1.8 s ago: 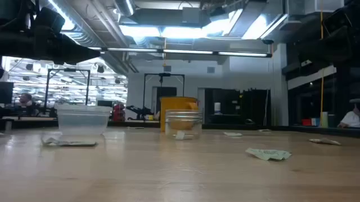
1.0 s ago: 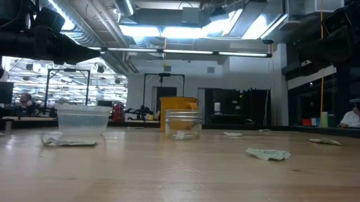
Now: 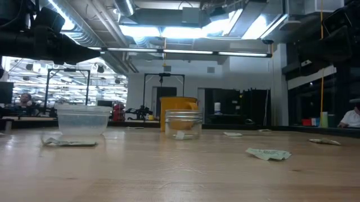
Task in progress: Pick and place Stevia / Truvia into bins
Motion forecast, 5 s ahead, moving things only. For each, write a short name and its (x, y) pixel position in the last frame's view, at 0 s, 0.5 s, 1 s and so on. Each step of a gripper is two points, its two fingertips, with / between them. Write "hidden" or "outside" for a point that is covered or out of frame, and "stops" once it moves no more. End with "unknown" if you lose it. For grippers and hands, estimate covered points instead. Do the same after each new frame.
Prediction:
robot's left gripper: (98, 55)/(98, 55) (98, 55)/(98, 55) (98, 55)/(98, 55) (98, 55)/(98, 55) (98, 55)/(98, 55) (98, 55)/(98, 55) (98, 55)/(98, 55) (99, 53)/(98, 53) (99, 47)/(99, 47) (105, 53)/(105, 53) (117, 62)/(117, 62)
robot's right gripper: (301, 49)/(299, 50) (301, 49)/(299, 50) (301, 49)/(299, 50) (301, 49)/(299, 50) (301, 49)/(299, 50) (301, 49)/(299, 50) (301, 49)/(299, 50) (281, 49)/(281, 50) (271, 54)/(271, 55) (264, 75)/(264, 75) (256, 90)/(257, 90)

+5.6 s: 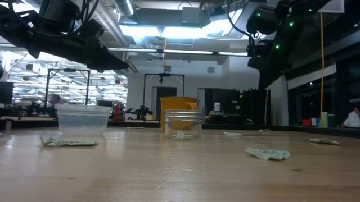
robot's right gripper: (259, 91)/(259, 91) (260, 92)/(265, 92) (257, 107)/(267, 107) (257, 122)/(267, 122) (255, 124)/(265, 124) (254, 124)/(265, 124) (257, 125)/(266, 125) (257, 127)/(266, 125) (258, 131)/(266, 130) (260, 135)/(265, 134) (262, 134)/(262, 134)

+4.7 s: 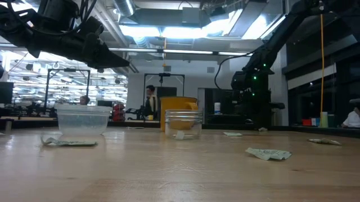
light green sweetener packet: (262, 130) (259, 130) (248, 123) (240, 113) (236, 97) (232, 81) (225, 58) (220, 46) (218, 50) (218, 48) (220, 40)
robot's left gripper: (128, 64)/(128, 64) (128, 64)/(128, 64) (128, 64)/(128, 64) (126, 68)/(126, 68) (126, 67)/(126, 67) (125, 62)/(125, 62) (126, 61)/(126, 60) (129, 46)/(128, 44) (140, 41)/(139, 38) (176, 58)/(178, 56) (196, 39)/(198, 34)
robot's right gripper: (261, 135)/(264, 134) (259, 135)/(260, 135) (249, 124)/(249, 124) (240, 114)/(240, 114) (229, 79)/(229, 79) (238, 88)/(238, 88) (227, 60)/(227, 60) (220, 42)/(220, 42) (218, 52)/(218, 52) (218, 52)/(218, 52) (223, 46)/(223, 46)

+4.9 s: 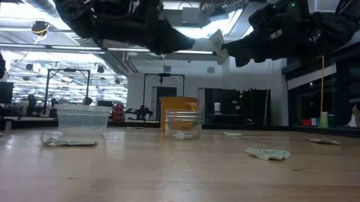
light green sweetener packet: (218, 43) (226, 30) (225, 30) (225, 30) (225, 31) (206, 36) (179, 41) (147, 39) (128, 40) (111, 70) (98, 88)
robot's left gripper: (192, 44)/(194, 40) (214, 33)/(215, 26) (221, 22)/(223, 14) (222, 20)/(222, 18) (221, 26)/(221, 26) (211, 33)/(211, 33) (174, 34)/(174, 34) (143, 36)/(143, 36) (126, 33)/(126, 33) (108, 72)/(108, 72) (89, 94)/(90, 94)
robot's right gripper: (222, 47)/(222, 47) (230, 34)/(230, 34) (229, 33)/(229, 33) (229, 33)/(229, 33) (230, 33)/(228, 35) (227, 40)/(222, 44) (232, 40)/(231, 40) (235, 43)/(235, 43) (231, 40)/(230, 40) stops

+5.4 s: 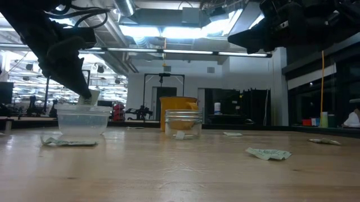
light green sweetener packet: (87, 102) (89, 130) stops
robot's left gripper: (88, 97)/(89, 97) (88, 96)/(90, 96) (107, 82)/(107, 83) (126, 78)/(126, 78) (132, 90)/(132, 90) (126, 85)/(126, 85) (129, 104)/(129, 104) (133, 105)/(133, 105) (131, 104)/(133, 105) (131, 105)/(135, 105) (128, 116)/(131, 116)
robot's right gripper: (229, 38)/(229, 38) (229, 38)/(229, 38) (229, 38)/(229, 38) (224, 58)/(224, 58) (216, 72)/(216, 72) (217, 73)/(217, 73) (216, 67)/(216, 67) (217, 71)/(217, 71) stops

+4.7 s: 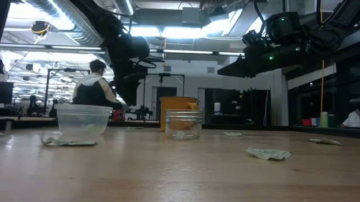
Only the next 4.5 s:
light green sweetener packet: (136, 128) (136, 128) (136, 126) (137, 125) (138, 114) (141, 96) (151, 80) (159, 70) (146, 54) (129, 44)
robot's left gripper: (129, 106)/(133, 106) (128, 121)/(131, 122) (127, 128)/(129, 129) (129, 129)/(129, 130) (132, 123)/(132, 123) (138, 98)/(138, 98) (144, 84)/(144, 84) (151, 73)/(151, 73) (145, 46)/(144, 46) (126, 52)/(126, 52)

